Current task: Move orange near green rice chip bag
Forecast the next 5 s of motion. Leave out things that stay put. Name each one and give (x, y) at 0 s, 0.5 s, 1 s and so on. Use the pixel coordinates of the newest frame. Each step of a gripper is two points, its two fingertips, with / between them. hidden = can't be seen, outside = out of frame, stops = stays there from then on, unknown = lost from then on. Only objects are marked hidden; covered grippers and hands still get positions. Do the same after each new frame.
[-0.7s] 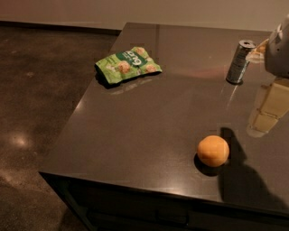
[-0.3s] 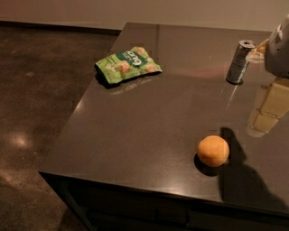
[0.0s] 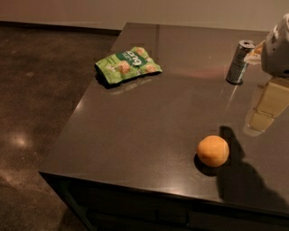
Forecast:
orange: (213, 151) (213, 151) (213, 151) (213, 151) (213, 151) (213, 151) (212, 148) (210, 137) (197, 124) (181, 111) (175, 105)
robot gripper: (251, 132)/(245, 60) (246, 148)/(241, 76) (238, 163)/(233, 90) (229, 178)/(224, 103) (218, 189)/(214, 113) (212, 183)/(209, 120) (205, 165)/(205, 131) (202, 154)/(203, 122) (189, 139)/(192, 110) (172, 126)/(177, 99) (165, 119)/(173, 94)

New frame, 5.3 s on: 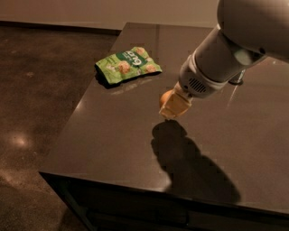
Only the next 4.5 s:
orange: (173, 102) (170, 99) (161, 94) (148, 89) (142, 85) (139, 82) (137, 78) stops
robot gripper: (163, 115)/(172, 92) (160, 111)/(170, 89) (150, 105)/(160, 85) (137, 98)/(147, 80) (131, 93)/(141, 77) (128, 90)/(139, 74) (126, 87)/(136, 71) (125, 88)/(135, 72) (124, 87)/(135, 71) (115, 97)/(141, 62)

